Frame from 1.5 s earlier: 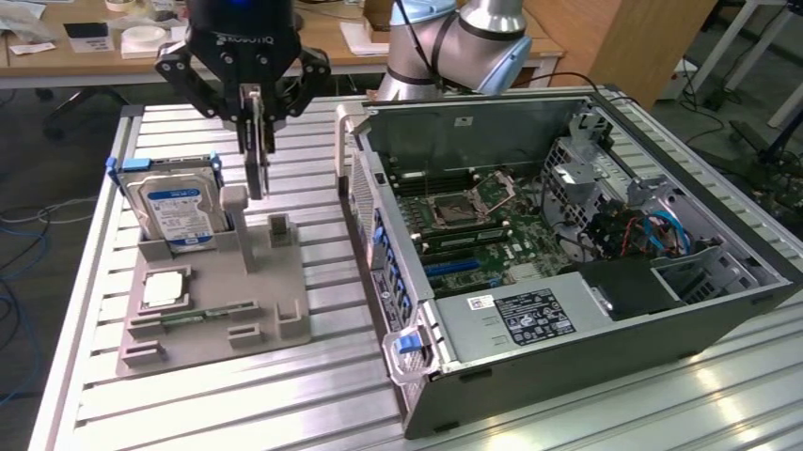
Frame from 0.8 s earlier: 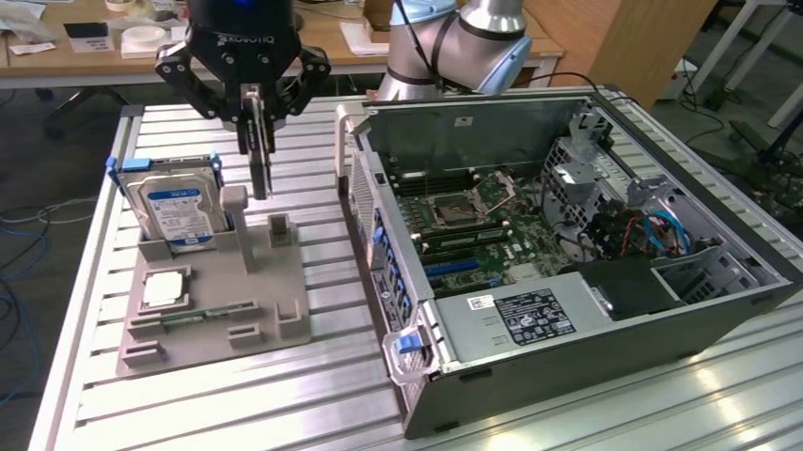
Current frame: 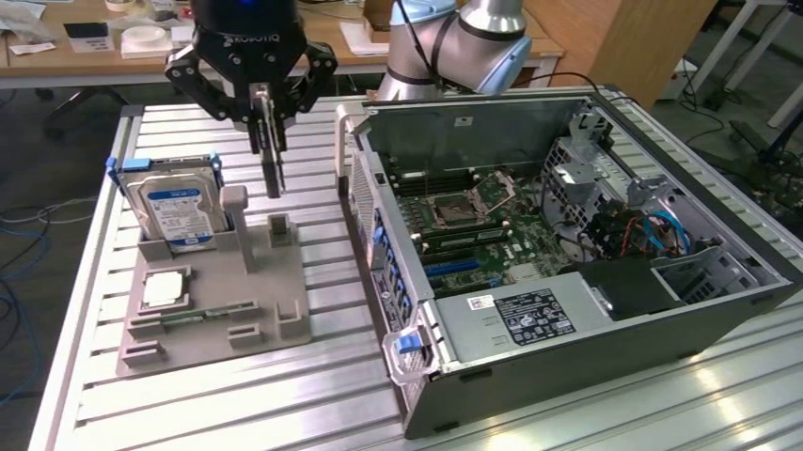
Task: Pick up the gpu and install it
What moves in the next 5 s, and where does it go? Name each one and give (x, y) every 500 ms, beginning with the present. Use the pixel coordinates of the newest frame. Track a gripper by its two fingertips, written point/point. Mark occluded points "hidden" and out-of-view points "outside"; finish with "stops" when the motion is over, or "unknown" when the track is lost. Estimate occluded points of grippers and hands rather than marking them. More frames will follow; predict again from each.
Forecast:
graphics card: (267, 138) (278, 137) (289, 137) (300, 137) (314, 136) (333, 135) (352, 134) (371, 133) (386, 132) (397, 132) (411, 131)
gripper: (280, 146)/(260, 148) (288, 147)/(268, 149) (295, 152)/(275, 155) (309, 151)/(289, 153) (329, 149)/(310, 151) (347, 148)/(329, 150) (362, 146)/(344, 148) (376, 145)/(358, 147) (388, 144)/(371, 146) (398, 143)/(381, 145) (412, 142)/(395, 144)

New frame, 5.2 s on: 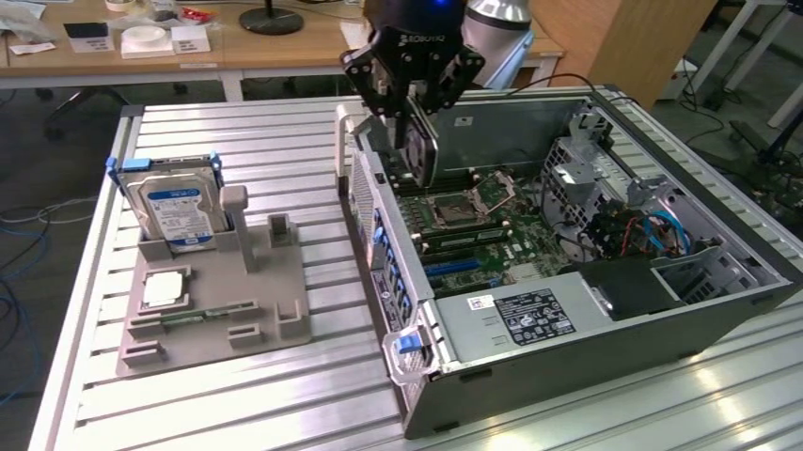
graphics card: (417, 130) (434, 128) (454, 127) (476, 125) (494, 123) (510, 122) (521, 121) (528, 120) stops
gripper: (418, 142)/(402, 144) (435, 140)/(419, 142) (452, 139)/(436, 140) (470, 137)/(455, 139) (488, 135)/(473, 137) (506, 134)/(491, 136) (517, 133)/(503, 135) (525, 132)/(511, 134) stops

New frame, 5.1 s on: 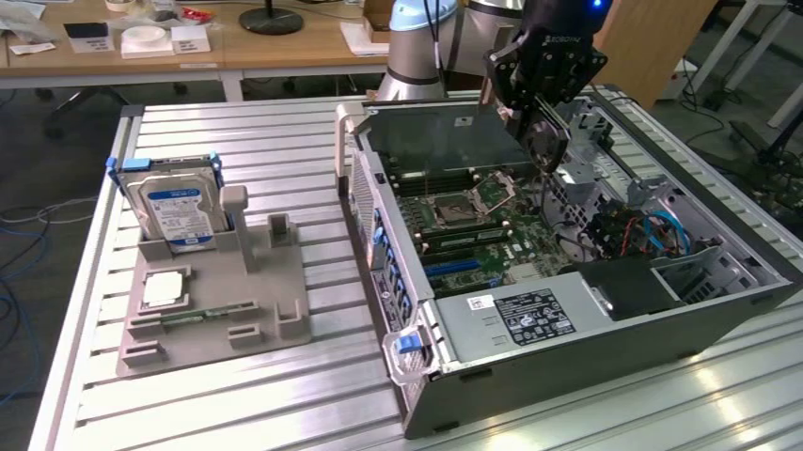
graphics card: (532, 120) (531, 119) (529, 118) (527, 117) (526, 116) (524, 116) (522, 115) (520, 115) stops

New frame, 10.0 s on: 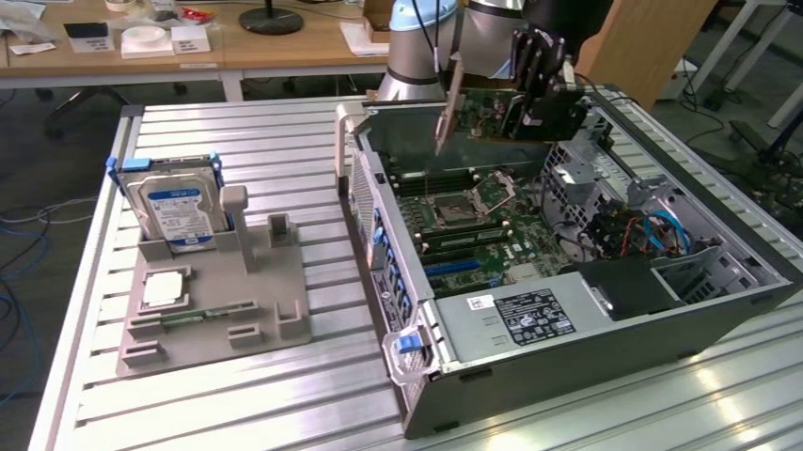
graphics card: (512, 114) (512, 116) (511, 119) (509, 124) (506, 130) (504, 136) (502, 142) (501, 147) (498, 154) (495, 161) (492, 168)
gripper: (514, 128)/(519, 137) (514, 128)/(520, 138) (513, 129)/(520, 139) (511, 135)/(518, 145) (508, 141)/(515, 151) (504, 148)/(511, 157) (505, 153)/(512, 163) (505, 159)/(510, 169) (501, 165)/(507, 175) (498, 171)/(504, 181) (497, 177)/(503, 186)

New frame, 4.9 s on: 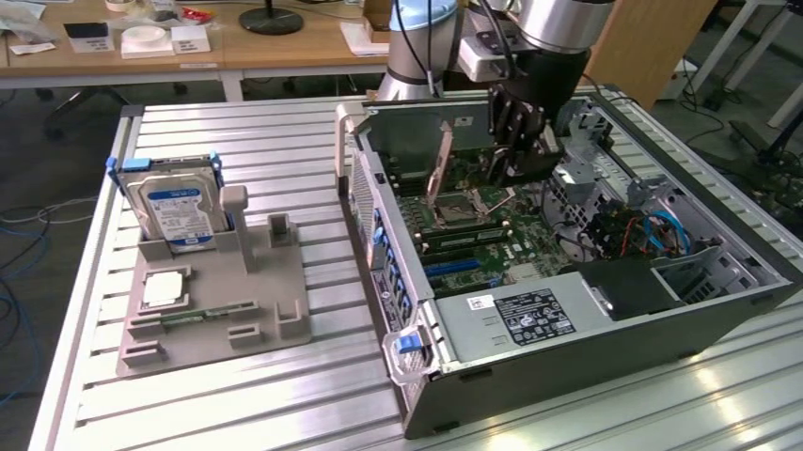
graphics card: (493, 167) (489, 173) (486, 179) (483, 185) (481, 190) (478, 197) (476, 203) (473, 208) (470, 213) (467, 219) (465, 224)
gripper: (497, 175)/(503, 185) (494, 181)/(500, 191) (488, 187)/(494, 197) (487, 194)/(493, 204) (486, 200)/(491, 211) (486, 207)/(491, 217) (483, 211)/(488, 222) (481, 216)/(486, 227) (477, 221)/(482, 232) (474, 227)/(479, 238) (470, 232)/(475, 242)

